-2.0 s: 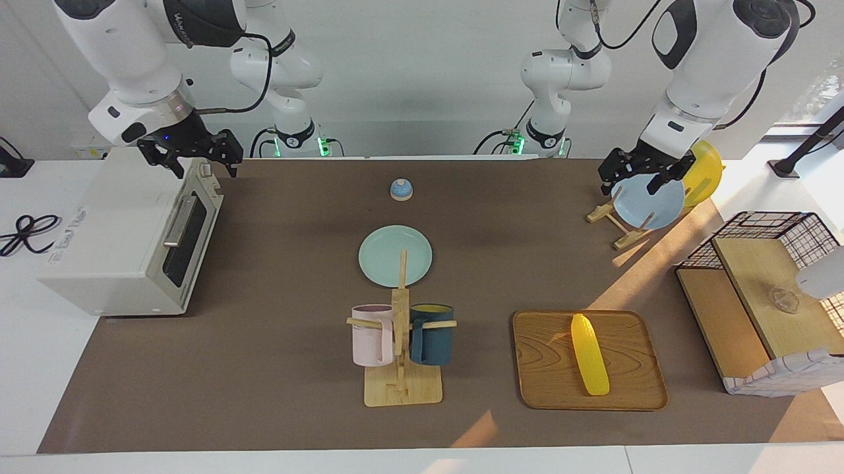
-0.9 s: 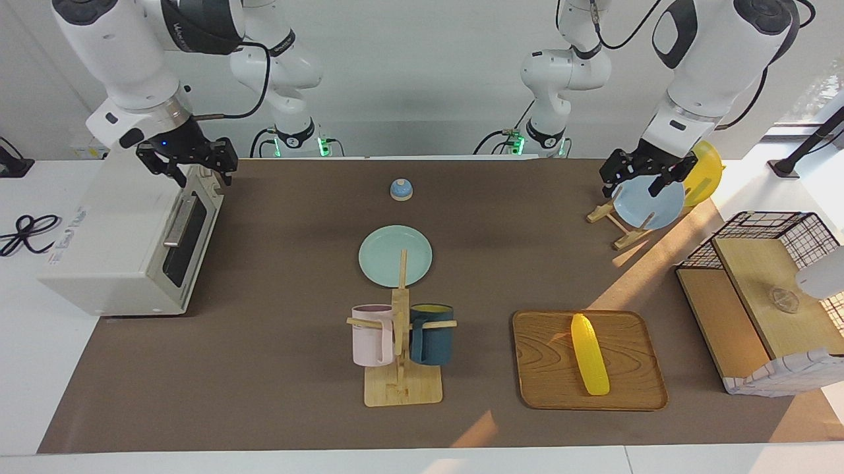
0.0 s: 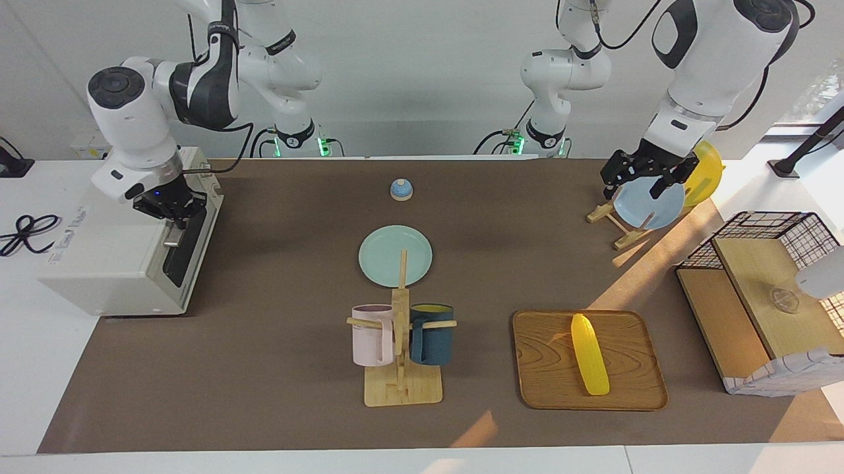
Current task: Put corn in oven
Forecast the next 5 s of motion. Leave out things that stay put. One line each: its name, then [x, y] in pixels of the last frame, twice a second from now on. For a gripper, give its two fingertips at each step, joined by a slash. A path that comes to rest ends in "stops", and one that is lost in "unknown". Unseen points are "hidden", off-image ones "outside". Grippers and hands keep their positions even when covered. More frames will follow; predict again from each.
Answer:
yellow corn cob: [589, 354] [589, 354] [589, 354] [589, 354] [589, 354] [591, 355] [582, 339] [542, 286] [445, 245] [401, 245] [397, 251]
oven door with glass window: [186, 242] [187, 243] [212, 254] [226, 258] stops
robot's left gripper: [611, 196]/[654, 195] [604, 208]/[646, 206] [583, 227]/[625, 228] [567, 304]/[608, 310] [577, 352]/[618, 359] [576, 360]/[615, 366] [574, 358]/[598, 362] [532, 287]/[557, 289] [426, 244]/[448, 245] [384, 251]/[404, 252] [382, 253]/[412, 254]
robot's right gripper: [181, 225]/[182, 225] [182, 228]/[182, 228] [244, 249]/[244, 249] [267, 270]/[268, 270] [282, 261]/[282, 261] [220, 196]/[246, 199] [195, 181]/[239, 185] stops

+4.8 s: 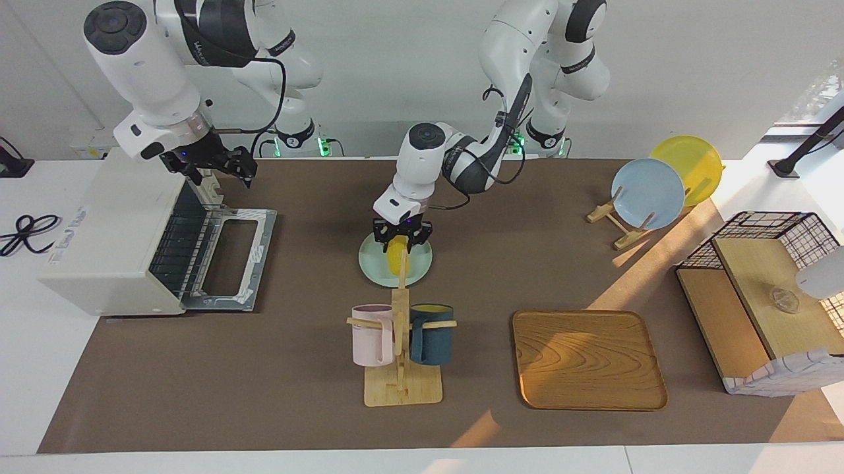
yellow corn cob: [397, 250] [397, 252] [397, 253] [397, 254] [397, 254] [398, 253] [400, 252] [397, 253] [384, 253] [329, 257] [240, 252]
pale green plate: [396, 255] [396, 255] [396, 255] [396, 255] [396, 255] [396, 255] [397, 254] [395, 255] [386, 255] [335, 258] [245, 253]
robot's left gripper: [384, 253]/[405, 254] [396, 257]/[431, 256] [508, 264]/[547, 263] [584, 263]/[627, 264] [611, 258]/[655, 262] [621, 254]/[665, 259] [615, 256]/[657, 257] [613, 258]/[652, 256] [611, 258]/[651, 257] [606, 258]/[647, 257] [597, 256]/[638, 257]
robot's right gripper: [200, 182]/[246, 185] [201, 182]/[247, 185] [281, 196]/[325, 196] [407, 224]/[444, 225] [426, 245]/[442, 245] [427, 246]/[440, 245] [430, 246]/[431, 246] [419, 247]/[436, 246] [425, 248]/[426, 248] [379, 246]/[380, 246] [265, 241]/[266, 241]

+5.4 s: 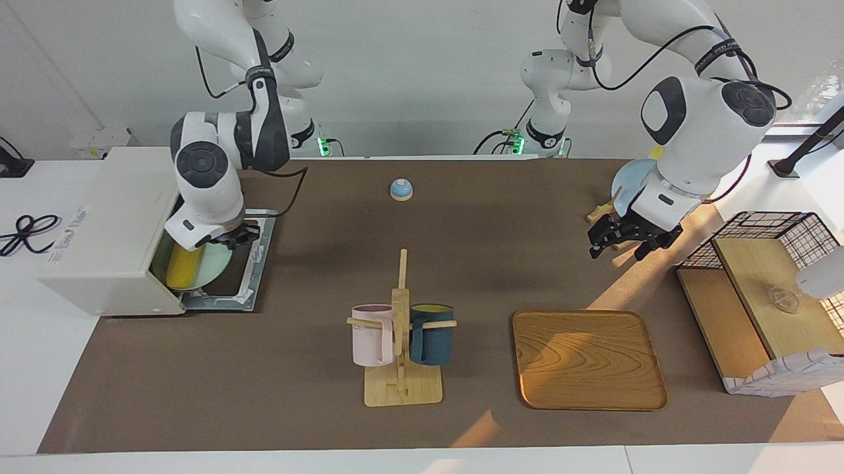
yellow corn cob: [185, 257] [170, 254] [177, 250] [175, 249] [175, 249] [169, 249] hidden hidden hidden hidden hidden
pale green plate: [193, 257] [177, 254] [181, 251] [179, 250] [179, 250] [172, 249] hidden hidden hidden hidden hidden
oven door with glass window: [229, 259] [229, 259] [229, 259] [229, 259] [229, 259] [223, 256] [201, 248] [187, 243] stops
robot's left gripper: [597, 256]/[638, 257] [598, 257]/[639, 259] [598, 254]/[640, 256] [609, 197]/[655, 197] [594, 189]/[639, 191] stops
robot's right gripper: [231, 246]/[232, 246] [212, 247]/[214, 247] [210, 247]/[231, 247] [256, 258]/[259, 258] [273, 268]/[273, 268] [263, 261]/[264, 261] [204, 228]/[205, 228] [186, 201]/[201, 202] [184, 179]/[233, 177] stops

